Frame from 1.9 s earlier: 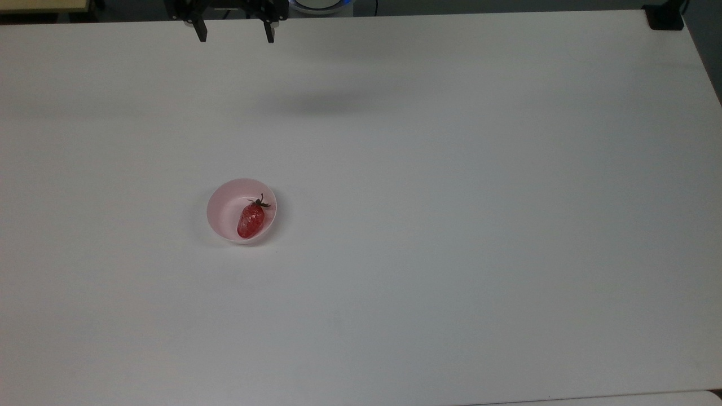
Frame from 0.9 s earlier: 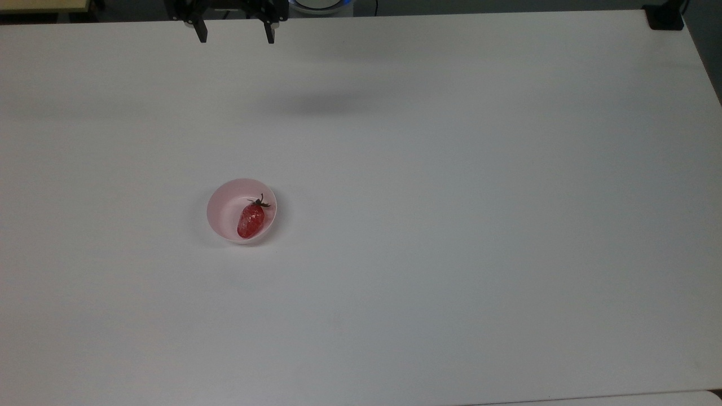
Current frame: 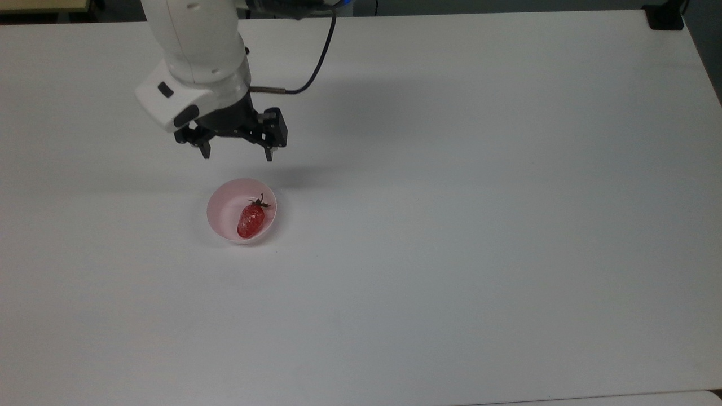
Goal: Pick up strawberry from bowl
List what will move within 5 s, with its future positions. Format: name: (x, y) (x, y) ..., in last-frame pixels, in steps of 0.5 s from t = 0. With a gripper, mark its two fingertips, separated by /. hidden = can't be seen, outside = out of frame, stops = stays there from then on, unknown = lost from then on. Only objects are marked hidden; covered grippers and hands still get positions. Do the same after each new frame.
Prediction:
gripper: (209, 153)/(266, 155) (214, 185)/(267, 192) (217, 196)/(265, 201) (222, 207)/(266, 212) (227, 217)/(269, 221) (235, 220)/(264, 222) (235, 220)/(262, 223) (227, 209)/(256, 211) (232, 208)/(261, 208) (232, 212)/(269, 210) (237, 213)/(268, 212)

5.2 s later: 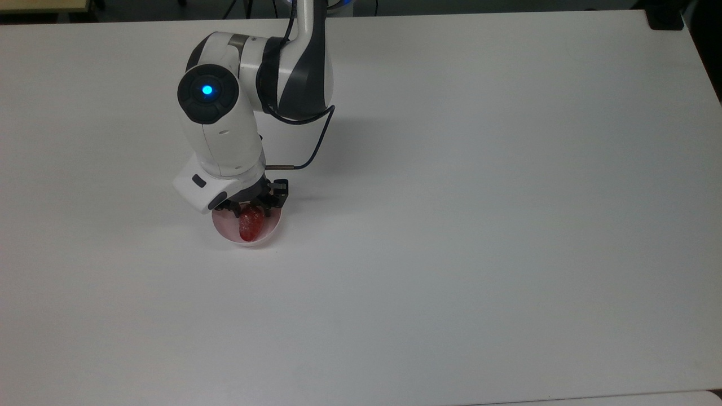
red strawberry: (252, 221) (252, 220) (254, 214) (259, 219) (261, 219) (258, 219) (257, 220) (250, 218) (213, 210) (160, 205) (130, 206)
gripper: (239, 214)/(266, 213) (237, 216)/(262, 215) (236, 212)/(257, 212) (227, 212)/(271, 210) (229, 214)/(277, 212) (241, 215)/(269, 213) (244, 215)/(265, 214) (238, 217)/(260, 216) (218, 209)/(241, 208) (141, 191)/(163, 192) (121, 204)/(142, 205)

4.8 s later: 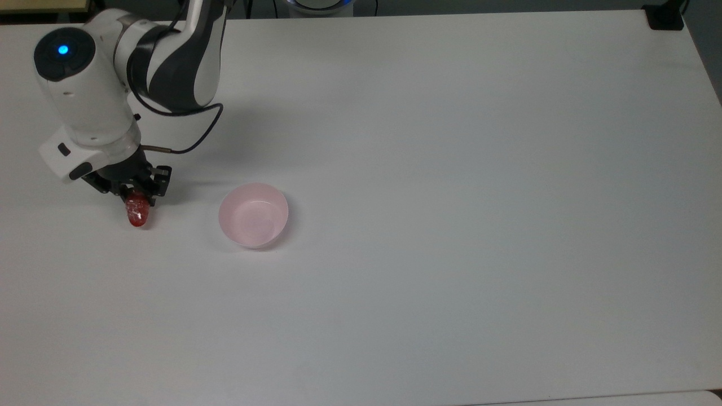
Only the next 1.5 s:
red strawberry: (137, 206) (123, 205) stops
gripper: (131, 201)/(152, 202) (112, 201)/(139, 202) (92, 167)/(147, 171) (186, 68)/(247, 72)

